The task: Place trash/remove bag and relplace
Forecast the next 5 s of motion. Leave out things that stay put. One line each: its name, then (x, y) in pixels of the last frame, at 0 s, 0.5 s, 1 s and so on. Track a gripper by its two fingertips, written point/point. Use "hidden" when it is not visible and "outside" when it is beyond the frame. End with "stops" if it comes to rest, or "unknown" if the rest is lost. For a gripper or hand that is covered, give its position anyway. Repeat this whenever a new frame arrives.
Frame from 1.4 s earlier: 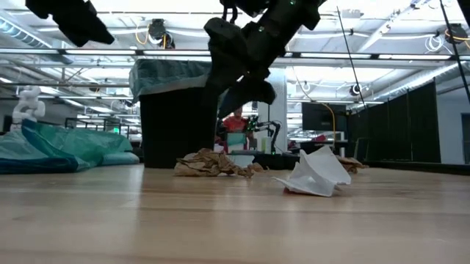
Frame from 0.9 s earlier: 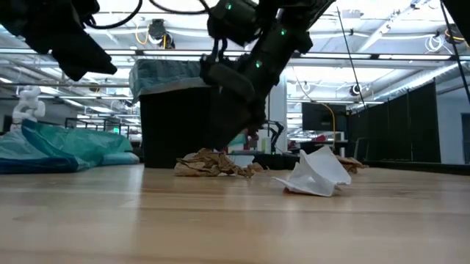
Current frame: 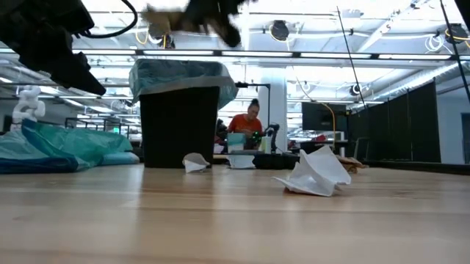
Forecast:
small white paper scrap: (195, 163) (195, 163) (195, 163) (195, 163) (195, 163) (195, 163) (195, 163) (195, 163) (205, 147) (202, 67) (197, 27)
robot's left gripper: (104, 93)/(99, 88) (110, 76)/(107, 70) (107, 71)/(103, 63) (107, 68)/(102, 60) (106, 69)/(102, 61) (107, 69)/(102, 61) (100, 69)/(94, 60) (100, 72)/(94, 63) (102, 72)/(97, 64) (105, 72)/(101, 64) (107, 69)/(103, 61)
robot's right gripper: (176, 32)/(176, 32) (191, 15)/(191, 16) (190, 51)/(193, 54) (189, 42)/(197, 53) (234, 25)/(238, 33) (231, 75)/(239, 80) (201, 125)/(217, 129) (192, 149)/(208, 151) (207, 167)/(213, 167) (208, 77)/(208, 77) (189, 30)/(189, 30)

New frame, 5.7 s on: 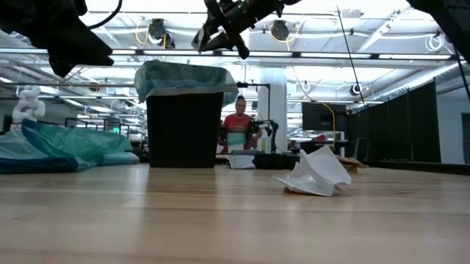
small white paper scrap: (201, 40) (203, 41) (203, 46) (203, 56) (202, 65) hidden hidden hidden hidden hidden hidden
robot's left gripper: (114, 65)/(113, 56) (115, 66)/(114, 57) (121, 58)/(121, 49) (134, 45)/(136, 35) (148, 8)/outside (161, 14)/(163, 6) (152, 29)/(153, 20) (137, 30)/(136, 20) (137, 26)/(136, 15) (129, 33)/(128, 21) (129, 33)/(128, 21)
robot's right gripper: (196, 40)/(203, 49) (197, 38)/(203, 47) (196, 43)/(202, 53) (202, 52)/(209, 61) (200, 49)/(206, 58) (203, 44)/(208, 53) (284, 53)/(290, 58) (340, 13)/(347, 21) outside outside outside

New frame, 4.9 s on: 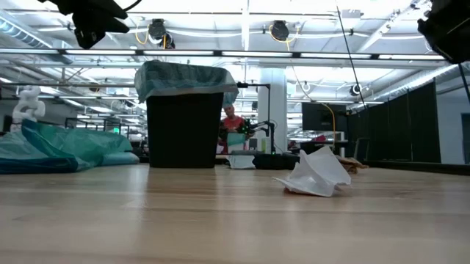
pale paper ball: hidden hidden (379, 73) (247, 38) (202, 31) (198, 41) hidden hidden hidden hidden hidden
robot's left gripper: (129, 33)/(128, 21) (127, 37)/(126, 26) (127, 38)/(126, 27) (132, 46)/(134, 37) (134, 51)/(138, 43) (134, 52)/(139, 44) (135, 55)/(140, 47) (136, 53)/(141, 45) (136, 53)/(140, 46) (132, 57)/(136, 49) (127, 60)/(130, 52)
robot's right gripper: outside outside (371, 84)/(374, 87) (239, 39)/(240, 40) (196, 29)/(197, 33) (184, 50)/(190, 62) (197, 57)/(204, 69) (194, 46)/(201, 58) (265, 55)/(274, 67) (314, 70)/(327, 77) (387, 94)/(409, 99)

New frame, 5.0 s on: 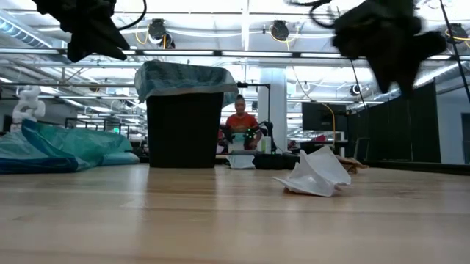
off-white paper wad: hidden hidden hidden hidden (311, 85) (253, 55) (196, 56) hidden hidden hidden hidden
pink crumpled wad: hidden hidden hidden (465, 179) (453, 179) stops
robot's left gripper: (127, 60)/(130, 52) (127, 60)/(129, 51) (126, 59)/(129, 51) (127, 59)/(129, 51) (131, 59)/(134, 51) (136, 65)/(139, 57) (136, 65)/(141, 58) (136, 65)/(141, 58) (135, 66)/(140, 59) (134, 64)/(137, 56) (125, 66)/(126, 57)
robot's right gripper: (387, 94)/(409, 99) outside outside outside (332, 100)/(332, 100) (252, 52)/(252, 52) (197, 53)/(197, 53) (189, 63)/(195, 71) (224, 34)/(231, 46) (273, 53)/(282, 61) (301, 111)/(318, 118)

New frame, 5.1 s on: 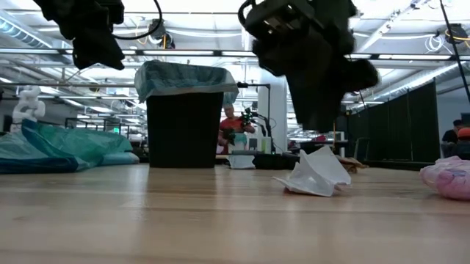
crumpled white paper: (314, 173) (283, 138) (252, 103) (221, 54) (201, 46) hidden hidden hidden hidden hidden hidden
pink crumpled wad: (451, 179) (451, 179) (451, 179) (451, 179) (451, 179) (451, 179) (451, 179) (451, 179) (451, 179) (451, 179) (388, 137)
robot's left gripper: (122, 69)/(123, 60) (120, 69)/(120, 60) (121, 68)/(122, 58) (125, 65)/(125, 55) (128, 63)/(128, 53) (134, 57)/(135, 47) (137, 66)/(139, 57) (137, 67)/(139, 58) (135, 66)/(136, 56) (132, 65)/(132, 54) (129, 63)/(129, 51)
robot's right gripper: (306, 123)/(326, 131) (326, 184)/(347, 188) (271, 123)/(271, 123) (228, 46)/(228, 46) (206, 51)/(206, 51) (201, 68)/(203, 70) (203, 55)/(209, 64) (259, 48)/(267, 55) (319, 80)/(331, 85) (411, 100)/(439, 111) (430, 144)/outside

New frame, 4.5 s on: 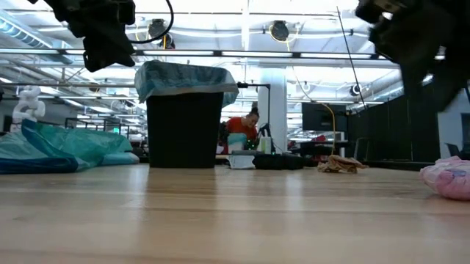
pink crumpled wad: (451, 179) (388, 137) (326, 95) (265, 58) (225, 45) hidden hidden hidden hidden hidden hidden
crumpled brown napkin: (342, 164) (342, 164) (342, 164) (342, 164) (342, 164) (342, 164) (342, 164) (342, 164) (342, 164) (341, 165) (313, 142)
robot's left gripper: (132, 65)/(132, 54) (129, 63)/(129, 51) (131, 61)/(131, 49) (134, 62)/(134, 51) (143, 55)/(144, 43) (146, 52)/(146, 40) (148, 55)/(149, 44) stops
robot's right gripper: (411, 100)/(439, 111) (430, 144)/outside (397, 153)/(399, 154) (258, 53)/(258, 53) (212, 51)/(212, 51) (188, 60)/(192, 68) (212, 51)/(220, 62) (281, 83)/(290, 93) (321, 108)/(333, 117) (328, 153)/(342, 159) (313, 158)/(314, 159)

